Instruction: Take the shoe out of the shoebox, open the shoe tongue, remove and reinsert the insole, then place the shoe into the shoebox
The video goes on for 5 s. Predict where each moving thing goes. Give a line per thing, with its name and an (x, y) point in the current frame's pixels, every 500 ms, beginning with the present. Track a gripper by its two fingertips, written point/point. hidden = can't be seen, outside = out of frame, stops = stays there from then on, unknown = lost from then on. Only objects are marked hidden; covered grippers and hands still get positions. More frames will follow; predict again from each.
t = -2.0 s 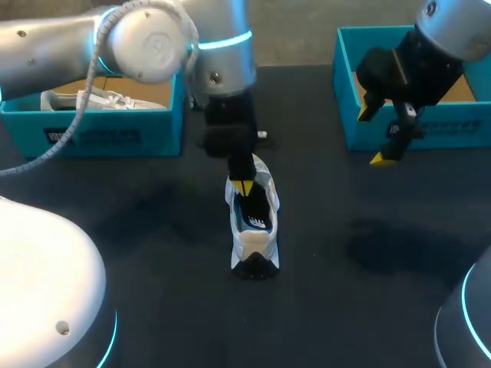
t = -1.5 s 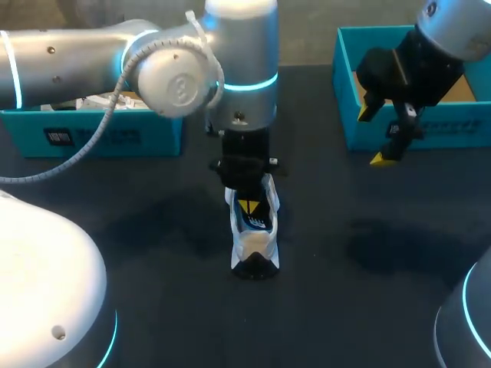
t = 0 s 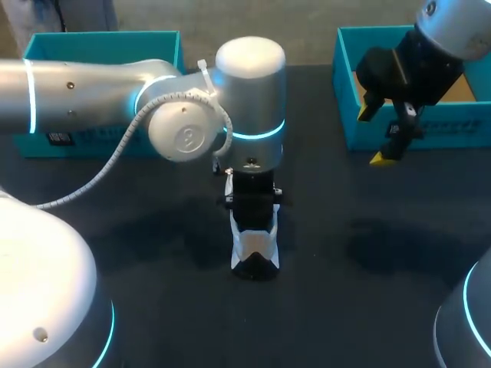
robot's left gripper: (255, 235)/(254, 235) (251, 231)/(250, 231) (257, 234)/(256, 234) (252, 242)/(251, 242) (256, 221)/(255, 221) (253, 205)/(250, 205) (271, 204)/(238, 208) (273, 196)/(232, 202) (273, 169)/(232, 177) (262, 158)/(234, 162) (258, 184)/(244, 185)

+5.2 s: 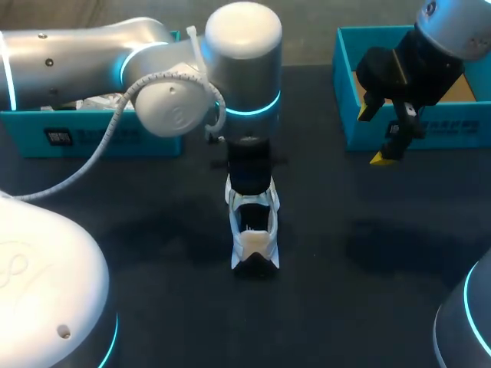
beige and white sneaker: (253, 216) (253, 216) (253, 216) (253, 216) (253, 216) (253, 216) (253, 216) (253, 216) (253, 215) (253, 202) (248, 172)
robot's left gripper: (256, 190)/(242, 191) (255, 192)/(239, 196) (258, 184)/(232, 200) (260, 179)/(229, 205) (246, 174)/(232, 209) (245, 199)/(247, 237) (246, 218)/(248, 257) (253, 232)/(257, 270) (256, 241)/(260, 269) (256, 251)/(257, 258) (249, 221)/(250, 227)

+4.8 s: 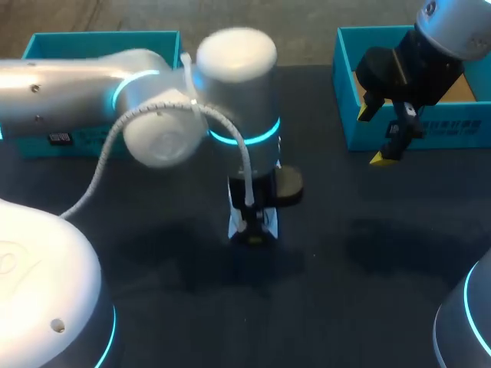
beige and white sneaker: (254, 186) (239, 151) (224, 133) (208, 114) (184, 96) (122, 76) (68, 53) (40, 35) (26, 19) (33, 11) (39, 9)
robot's left gripper: (256, 234)/(256, 240) (240, 200)/(240, 206) (224, 175)/(224, 181) (222, 174)/(222, 180) (170, 140)/(169, 146) (108, 123)/(106, 129) (46, 92)/(44, 97) (24, 75)/(22, 80) (17, 56)/(16, 61) (31, 45)/(31, 49) (32, 40)/(32, 44)

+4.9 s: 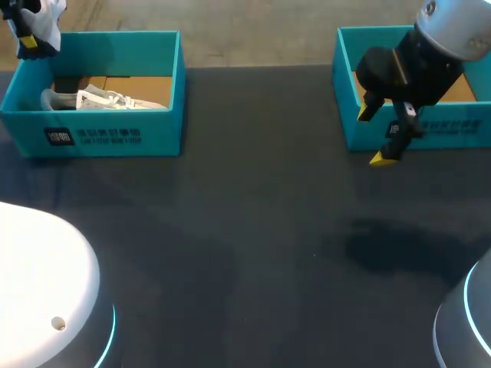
beige and white sneaker: (37, 9) (46, 8) (61, 9) (72, 14) (76, 17) (81, 22) (86, 29) (90, 35) (96, 48) (102, 55) (110, 64)
robot's left gripper: (32, 41)/(31, 45) (28, 38)/(26, 42) (21, 33)/(16, 36) (19, 35)/(13, 37) (16, 29)/(9, 30) (18, 28)/(11, 28) (20, 28)/(13, 28) (28, 40)/(21, 40) (37, 54)/(31, 54) (46, 60)/(39, 60) (56, 71)/(50, 71)

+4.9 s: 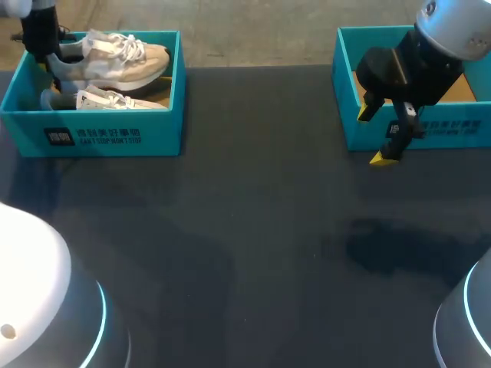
beige and white sneaker: (110, 63) (111, 67) (112, 71) (113, 74) stops
robot's left gripper: (54, 69)/(48, 69) (63, 75)/(57, 75) (62, 77)/(56, 77) (64, 80)/(53, 80) (74, 70)/(40, 71) (62, 48)/(26, 52) (60, 37)/(23, 41) (61, 39)/(23, 43) (59, 54)/(21, 58) (53, 78)/(14, 77) (53, 83)/(14, 81)

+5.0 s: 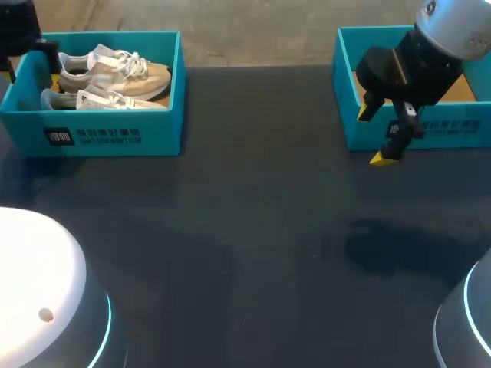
white sneaker with black logo: (104, 112) (104, 112) (104, 112) (104, 112) (105, 112) (101, 106) (92, 91) (83, 76) (75, 57) (73, 52) (75, 53)
robot's left gripper: (53, 83)/(14, 81) (58, 96)/(21, 91) (61, 107)/(34, 102) (60, 112)/(34, 107) (58, 116)/(40, 113) (51, 115)/(45, 114) (40, 100)/(34, 98) (24, 75)/(18, 74) (15, 59)/(9, 58) (11, 53)/(4, 52) (11, 55)/(4, 54)

